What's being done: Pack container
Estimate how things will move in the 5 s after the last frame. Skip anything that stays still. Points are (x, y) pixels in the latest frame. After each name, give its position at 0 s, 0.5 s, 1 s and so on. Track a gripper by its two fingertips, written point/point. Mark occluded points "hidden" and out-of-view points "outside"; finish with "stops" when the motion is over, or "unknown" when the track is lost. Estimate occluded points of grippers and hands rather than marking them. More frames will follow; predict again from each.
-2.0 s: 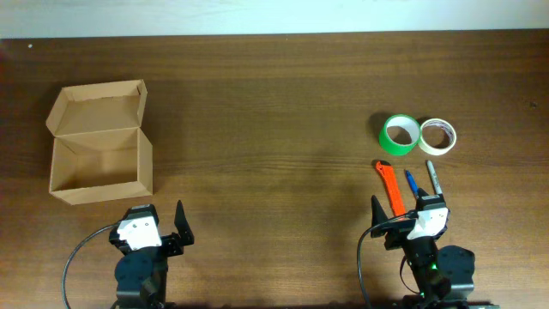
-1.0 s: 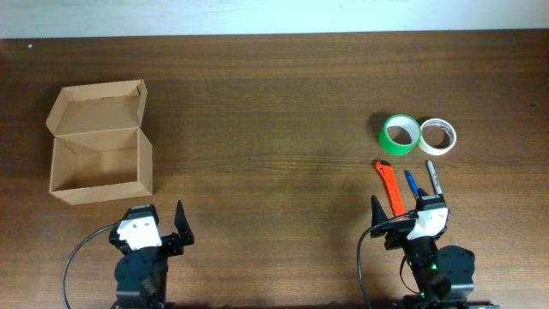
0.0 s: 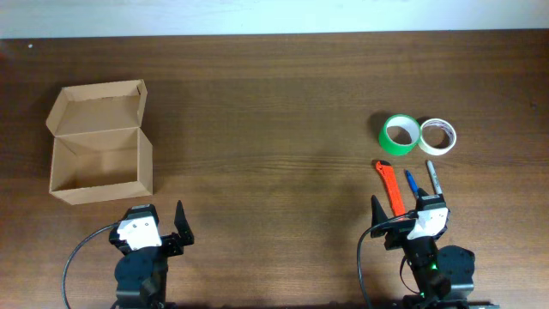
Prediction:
robot's left gripper: (134, 212)/(179, 204) (134, 212)/(179, 204) (134, 212)/(179, 204) (134, 212)/(179, 204) (134, 212)/(179, 204) (134, 212)/(179, 204) (134, 212)/(179, 204) (131, 207)/(177, 198) (128, 192)/(178, 189) (124, 136)/(178, 140) (128, 133)/(176, 137)
robot's right gripper: (374, 197)/(417, 190) (374, 197)/(417, 190) (374, 197)/(417, 190) (374, 197)/(417, 190) (374, 197)/(417, 190) (374, 197)/(417, 190) (374, 197)/(417, 190) (374, 197)/(417, 190) (371, 199)/(411, 196) (393, 149)/(441, 148) (392, 142)/(440, 145)

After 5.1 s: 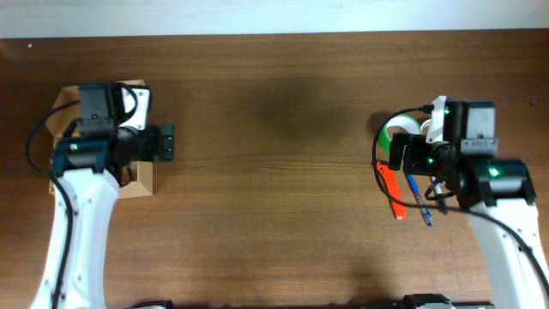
open cardboard box: (99, 142) (99, 142) (100, 142) (109, 132) (140, 86) (193, 86) (252, 97) (311, 108) (316, 110) (309, 110) (317, 88)
robot's left gripper: (123, 139)/(170, 140) (112, 163)/(153, 155) (129, 172)/(159, 166) (152, 174)/(152, 174) (177, 133)/(178, 133) (254, 134)/(255, 134) (282, 140)/(282, 140) (309, 161)/(309, 161) (324, 165)/(325, 165) (329, 158)/(329, 159) (333, 144)/(333, 145)
robot's right gripper: (392, 146)/(438, 151) (388, 150)/(432, 159) (388, 146)/(432, 155) (388, 145)/(432, 153) (388, 145)/(432, 153) (415, 157)/(459, 173) (466, 160)/(508, 189) stops

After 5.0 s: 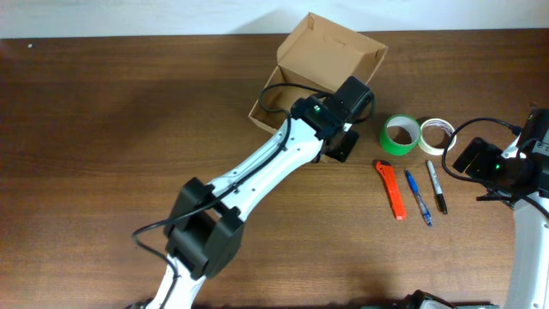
open cardboard box: (317, 88) (310, 96) (306, 102) (302, 107) stops
robot's left gripper: (333, 144)/(333, 145) (326, 142)/(326, 142) (322, 148)/(322, 148) (318, 153)/(319, 153) (307, 156)/(327, 165) (307, 113)/(332, 126) (230, 69)/(262, 78) (51, 87)/(93, 75) (63, 134)/(111, 115) (66, 137)/(114, 119) (66, 137)/(114, 119)
robot's right gripper: (463, 160)/(505, 188) (463, 160)/(504, 189) (463, 160)/(504, 189) (462, 160)/(504, 188) (462, 159)/(503, 188) (462, 158)/(503, 186) (461, 160)/(502, 188) (463, 161)/(505, 190) (449, 163)/(485, 183) (425, 119)/(456, 132) (403, 123)/(431, 133)

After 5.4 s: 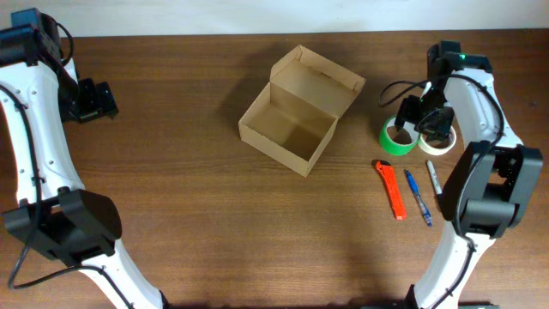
green tape roll: (400, 135) (399, 135) (395, 133) (394, 133) (395, 133) (396, 132) (370, 109) (322, 84) (293, 88) (282, 104) (278, 112)
robot's right gripper: (398, 130)/(424, 139) (401, 134)/(421, 142) (410, 135)/(414, 137) (410, 134)/(418, 138) (412, 136)/(415, 138) (413, 139)/(413, 139) (431, 68)/(432, 68) (343, 71)/(344, 70) (307, 86)/(307, 86) (296, 97)/(296, 97) (293, 105)/(293, 105)

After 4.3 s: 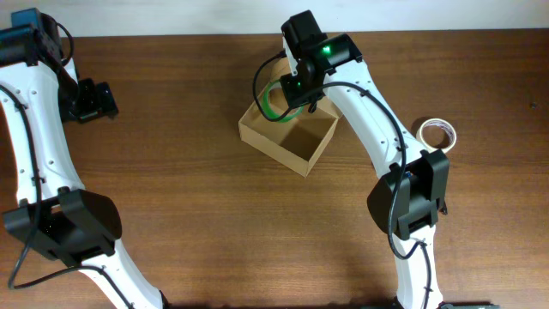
green tape roll: (283, 100) (280, 109) (278, 117) stops
robot's right gripper: (298, 94)/(299, 94) (294, 103)/(294, 103) (292, 111)/(292, 111) (287, 113)/(295, 110) (302, 97)/(317, 90) (523, 61)/outside (467, 110)/(492, 119) (449, 133)/(471, 142) (443, 143)/(462, 154) (441, 137)/(459, 148) (440, 140)/(456, 151)

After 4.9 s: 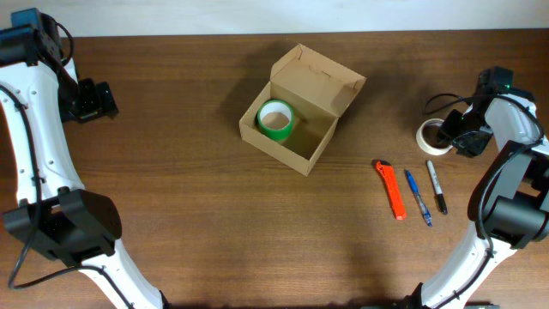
white tape roll: (436, 136) (434, 140) (432, 144) (432, 138) (432, 84) (318, 87) (280, 99) (279, 110) (279, 116) stops
robot's right gripper: (440, 140)/(456, 151) (439, 142)/(455, 152) (445, 150)/(446, 151) (442, 158)/(443, 159) (454, 77)/(454, 77) (327, 78)/(327, 78) (296, 93)/(296, 93) (295, 104)/(295, 104) (293, 110)/(293, 110) (288, 115)/(301, 111) (312, 67)/(331, 60)

